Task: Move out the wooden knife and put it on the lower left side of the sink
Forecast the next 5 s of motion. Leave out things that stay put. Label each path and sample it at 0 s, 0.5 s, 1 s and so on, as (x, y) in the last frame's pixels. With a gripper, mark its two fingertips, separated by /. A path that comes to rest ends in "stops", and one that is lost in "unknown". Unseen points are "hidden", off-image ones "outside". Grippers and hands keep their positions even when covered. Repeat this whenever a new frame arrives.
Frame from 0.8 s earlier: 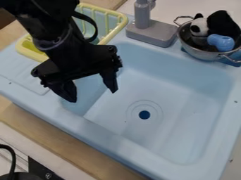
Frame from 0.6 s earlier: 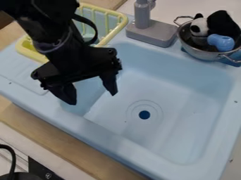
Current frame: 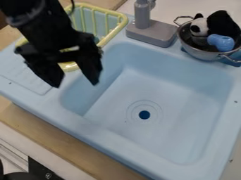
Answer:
wooden knife with teal handle: (65, 41) (65, 41) (65, 41) (65, 41) (65, 41) (65, 41) (65, 41) (65, 42) (62, 39) (51, 26) (41, 29)
black robot gripper: (57, 87)/(95, 84) (46, 45)/(81, 43) (49, 26)/(76, 28) (57, 25)/(77, 32) (67, 25)/(84, 36) (72, 31)/(87, 45) (73, 38)/(85, 54) (74, 44)/(82, 56) (71, 43)/(77, 52) (62, 31)/(67, 38) (50, 31)/(55, 38)

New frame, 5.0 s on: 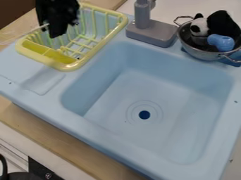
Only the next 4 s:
wooden knife with teal handle: (41, 29) (26, 50) (30, 57) (34, 65) (36, 70) (35, 70) (33, 73) stops
black robot gripper: (50, 31)/(55, 38) (28, 57)/(33, 61) (24, 62)/(31, 61) (21, 67)/(30, 61) (18, 71)/(27, 62) (16, 75)/(27, 62) (13, 77)/(38, 54) (12, 74)/(39, 51) (6, 59)/(42, 43)

